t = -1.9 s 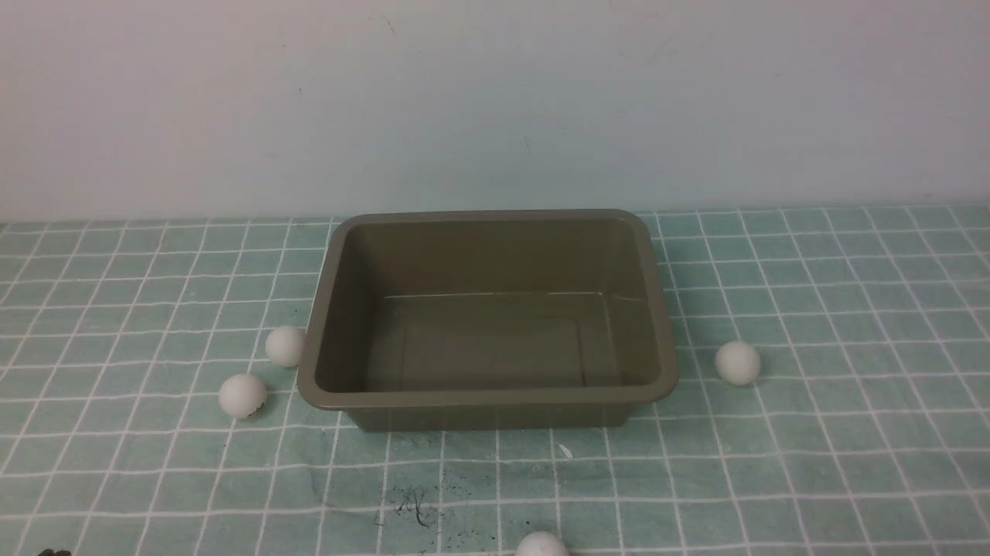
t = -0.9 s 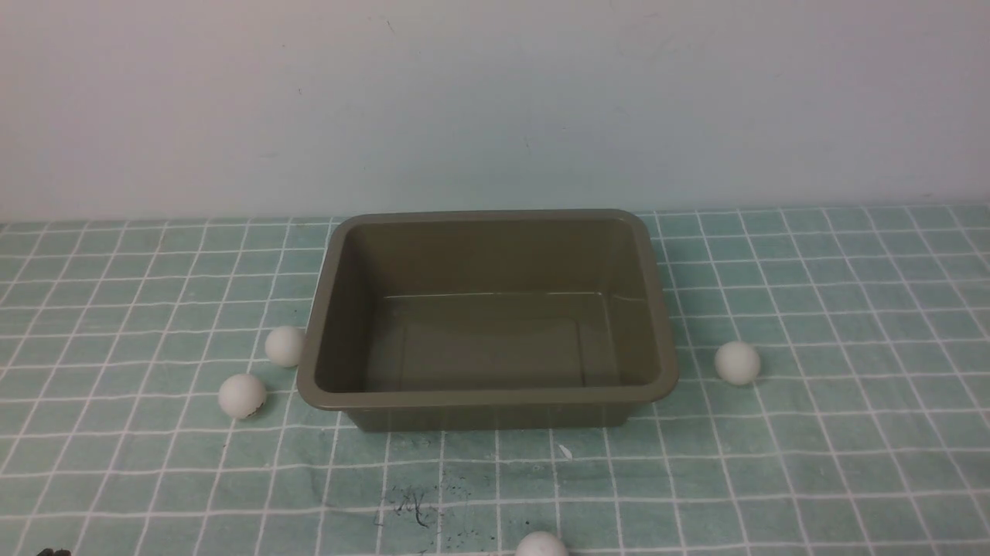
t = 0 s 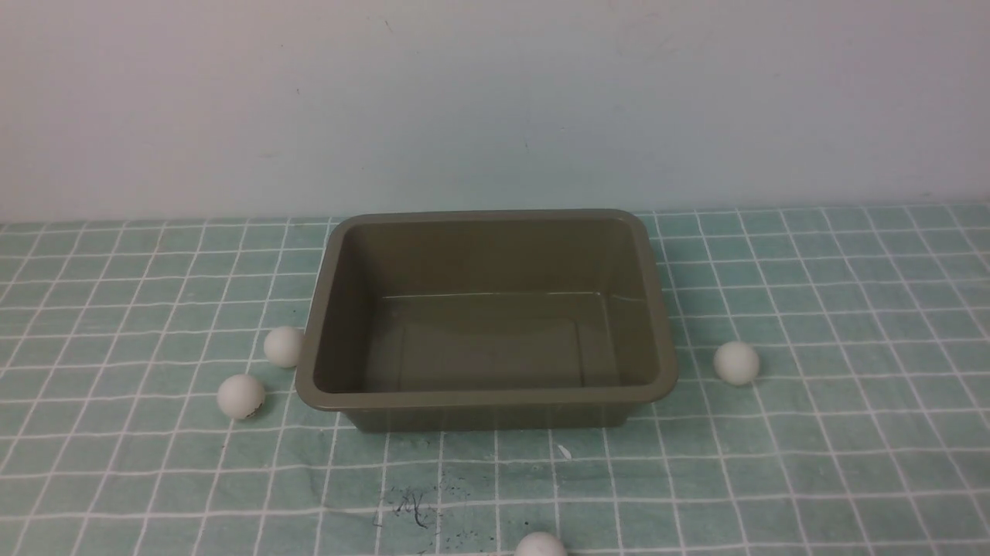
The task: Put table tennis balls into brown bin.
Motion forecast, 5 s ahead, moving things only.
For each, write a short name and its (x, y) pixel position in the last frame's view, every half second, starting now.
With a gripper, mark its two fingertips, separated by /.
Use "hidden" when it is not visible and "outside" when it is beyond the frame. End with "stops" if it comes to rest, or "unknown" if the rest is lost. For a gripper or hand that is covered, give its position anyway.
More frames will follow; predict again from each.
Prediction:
brown plastic bin: (489, 320) (489, 320) (489, 320) (489, 320) (489, 320) (489, 320) (489, 320) (489, 320) (489, 320) (474, 321) (454, 320)
white table tennis ball: (241, 395) (241, 395) (241, 395) hidden hidden hidden hidden (421, 394) (437, 393) stops
white table tennis ball: (286, 346) (286, 346) (286, 346) (286, 346) (286, 346) (286, 346) (286, 346) (286, 346) hidden (377, 334) (401, 310)
white table tennis ball: (738, 363) (738, 363) (738, 363) (738, 363) (738, 363) (710, 356) (640, 340) (569, 323) (489, 344) (424, 360) (417, 355)
robot's left gripper: outside (130, 382)/(130, 382) (184, 373)/(184, 373) (216, 377)/(270, 385) (201, 367)/(241, 370) (368, 326)/(422, 339) (175, 255)/(179, 255) (236, 323)/(288, 321) (236, 312)/(272, 312) (364, 291)/(403, 301) (300, 157)/(307, 159)
robot's right gripper: outside outside outside (981, 318)/outside (840, 263)/(900, 263) (724, 346)/(771, 342) (720, 312)/(758, 313) (591, 212)/(646, 207) (856, 237)/(892, 234) (677, 371)/(728, 368) (637, 378)/(676, 375)

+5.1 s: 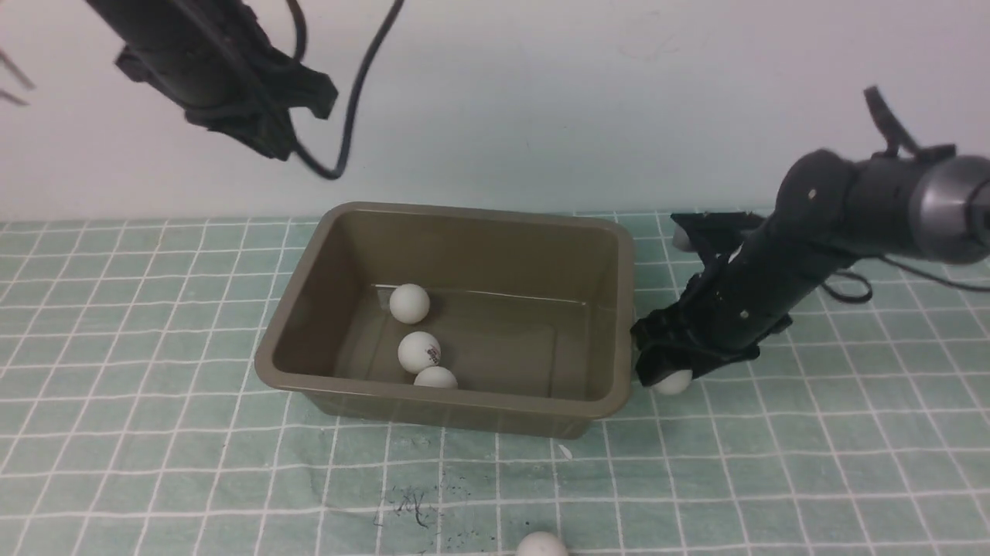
white table tennis ball: (436, 386) (430, 386) hidden hidden (420, 386) (410, 389) (398, 383) stops
white table tennis ball: (408, 303) (472, 315) (503, 332) stops
white table tennis ball: (419, 352) (427, 352) hidden hidden (422, 350) (413, 349) (413, 349) (418, 351) (424, 354) (431, 359) (436, 364)
white table tennis ball: (541, 554) (541, 554) hidden hidden hidden (396, 287) (374, 283) stops
white table tennis ball: (670, 372) (577, 250) (569, 335) (561, 341) stops
robot's left gripper: (285, 146)/(287, 147) (377, 449)/(381, 451) (526, 532)/outside (552, 517)/(584, 551) (453, 212)/(492, 229) (399, 198)/(443, 213) (200, 167)/(200, 167) (102, 383)/(102, 383) (80, 387)/(80, 387) (26, 554)/(26, 554) outside
robot's right gripper: (646, 376)/(680, 372) (552, 242)/(593, 240) (766, 83)/(819, 70) outside outside outside outside outside outside outside outside

